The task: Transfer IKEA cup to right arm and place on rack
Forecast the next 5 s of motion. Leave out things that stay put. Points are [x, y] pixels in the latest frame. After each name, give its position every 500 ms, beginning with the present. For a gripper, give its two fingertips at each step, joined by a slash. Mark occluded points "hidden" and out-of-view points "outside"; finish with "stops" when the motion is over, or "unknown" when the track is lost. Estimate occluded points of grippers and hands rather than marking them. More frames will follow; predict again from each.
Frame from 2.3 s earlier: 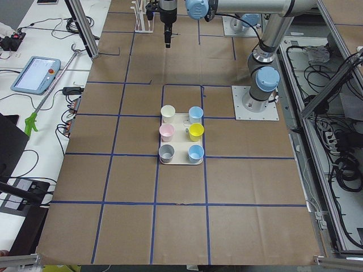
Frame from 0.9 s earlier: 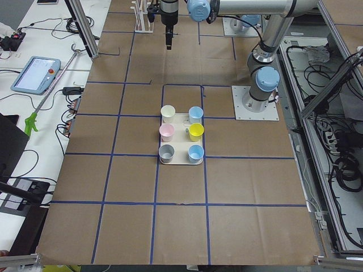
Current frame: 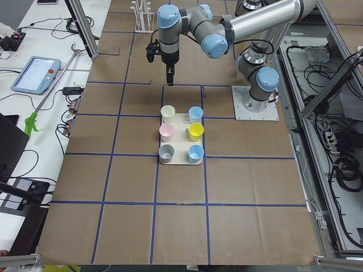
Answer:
cream white cup: [168, 114] [168, 114] [168, 114] [168, 114] [168, 114] [167, 114] [164, 109] [161, 92] [152, 73] [146, 50] [141, 26]
robot's left gripper: [171, 86]/[172, 72] [172, 100]/[172, 87] [173, 110]/[174, 97] [171, 114]/[172, 102] [170, 115]/[171, 103] [169, 110]/[169, 108] [166, 104]/[166, 104] [164, 88]/[164, 88] [153, 67]/[153, 66] [141, 47]/[141, 46] [146, 21]/[146, 21]
robot's right gripper: outside outside outside outside outside outside outside outside outside outside/[163, 1] outside/[164, 4]

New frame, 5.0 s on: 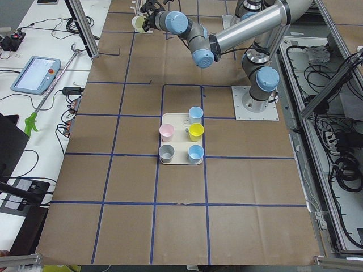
cream white cup: [140, 24] [146, 21] [152, 18] stops
robot's left gripper: [147, 20]/[147, 19] [158, 17]/[159, 17] [160, 16]/[160, 15] [161, 14]/[161, 13] [161, 14]/[161, 13] [161, 14]/[161, 13] [161, 13]/[161, 13] [161, 13]/[161, 13] [161, 13]/[161, 13] [160, 13]/[161, 12] [157, 15]/[163, 10]
robot's right gripper: outside/[164, 4] outside/[166, 5] outside/[167, 6] [159, 1]/[168, 14] [155, 5]/[164, 17] [150, 6]/[159, 19] [147, 9]/[156, 22] [147, 11]/[156, 23] [148, 14]/[155, 23] stops

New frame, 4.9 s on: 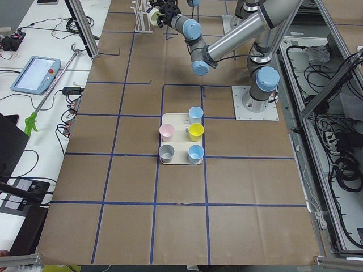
cream white cup: [154, 16] [151, 13] [147, 9] hidden hidden hidden hidden [126, 2] [128, 5] [132, 11] [134, 13]
robot's left gripper: [158, 15]/[163, 10] [154, 19]/[164, 8] [151, 25]/[162, 13] [145, 38]/[152, 23] [144, 45]/[147, 30] [158, 45]/[158, 32] [166, 43]/[167, 32] [167, 48]/[168, 36] [177, 70]/[177, 58] [190, 92]/[191, 79] [197, 99]/[198, 86]
robot's right gripper: [148, 14]/[155, 23] [148, 14]/[155, 23] [142, 8]/[148, 17] [139, 1]/[142, 5] outside outside outside outside [123, 3]/outside [128, 8]/[129, 3] [129, 8]/[131, 2]

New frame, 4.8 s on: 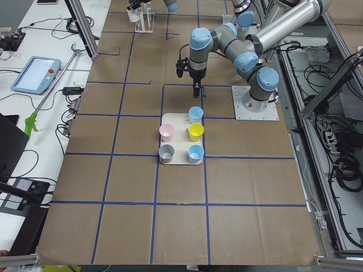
light blue cup: [196, 115] [196, 115] [196, 115] [196, 115] [196, 116] [193, 114] [184, 109] [175, 102] [153, 83] [134, 61] [129, 37]
robot's left gripper: [196, 97]/[196, 84] [197, 101]/[198, 88] [197, 109]/[197, 96] [195, 115]/[196, 102] [197, 117]/[197, 105] [198, 113]/[198, 111] [189, 109]/[189, 109] [177, 96]/[177, 96] [157, 78]/[157, 78] [138, 56]/[138, 56] [135, 33]/[136, 32]
robot's right gripper: [128, 9]/[130, 4] [127, 5]/outside outside outside outside outside outside/[153, 6] stops

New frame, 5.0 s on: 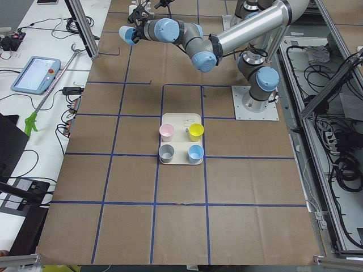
light blue cup: [128, 35] [135, 31] [140, 27] [142, 24] [143, 20] stops
robot's left gripper: [136, 31]/[136, 31] [144, 26]/[145, 26] [148, 26]/[148, 25] [149, 21]/[150, 21] [150, 18]/[151, 18] stops
robot's right gripper: outside/[155, 8] outside/[156, 9] outside/[157, 10] outside/[157, 10] outside/[157, 11] [151, 2]/[159, 15] [146, 5]/[154, 19] [142, 8]/[150, 21] [139, 11]/[148, 24] [138, 12]/[146, 25] [139, 16]/[146, 25]

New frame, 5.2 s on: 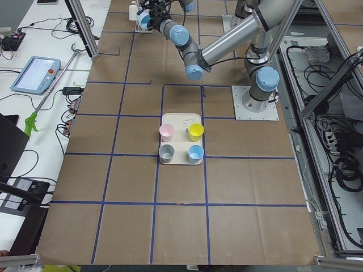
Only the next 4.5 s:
light blue cup: [145, 20] [145, 20] [144, 19] [140, 14] [136, 7] hidden hidden hidden hidden hidden
robot's left gripper: [151, 17]/[152, 17] [149, 18]/[153, 16] [144, 22]/[157, 13] [140, 31]/[153, 20] [129, 33]/[140, 21] [121, 40]/[128, 27] [138, 48]/[141, 35] [161, 50]/[163, 39] [166, 47]/[167, 35] [168, 45]/[168, 33]
robot's right gripper: [139, 16]/[146, 26] [139, 16]/[146, 26] [139, 16]/[146, 26] [135, 12]/[141, 21] [131, 2]/[136, 11] outside/[132, 0] outside outside outside outside

